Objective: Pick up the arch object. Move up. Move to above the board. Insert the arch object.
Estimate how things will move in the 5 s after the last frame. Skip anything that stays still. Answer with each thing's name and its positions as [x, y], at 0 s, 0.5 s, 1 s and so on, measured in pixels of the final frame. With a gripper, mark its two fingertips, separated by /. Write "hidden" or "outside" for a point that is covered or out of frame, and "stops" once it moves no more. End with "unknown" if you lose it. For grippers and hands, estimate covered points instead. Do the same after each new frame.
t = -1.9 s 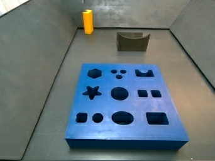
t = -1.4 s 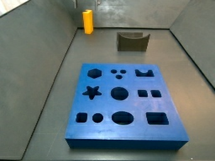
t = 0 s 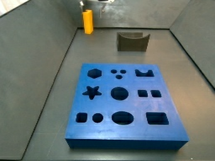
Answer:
yellow arch block: [88, 22] [88, 22] [87, 21] [87, 18] [87, 15] [87, 12] [86, 7] [85, 2] hidden hidden hidden
gripper: [100, 18]/[85, 15] [96, 22]/[81, 19] [92, 21]/[85, 20] [92, 20]/[85, 18] [93, 17]/[86, 16] [93, 11]/[86, 10] [92, 6]/[85, 6] outside outside outside outside

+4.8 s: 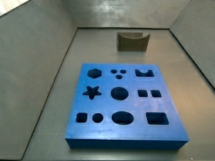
yellow arch block: hidden hidden hidden hidden hidden hidden [101, 0] [108, 4] [119, 14] [127, 26] [133, 44]
gripper: outside outside outside outside outside outside outside outside [130, 11]/[117, 7] [134, 29]/[126, 23] [137, 49]/[132, 42]

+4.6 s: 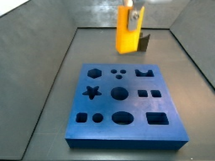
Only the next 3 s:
yellow arch block: [129, 29] [134, 47] [140, 54] [145, 59] stops
gripper: [135, 32]/[128, 26] [138, 52]/[134, 45] [146, 61]/[142, 53] [149, 63]/[147, 55] [150, 62]/[148, 54] [152, 61]/[151, 54] [147, 70]/[145, 62]

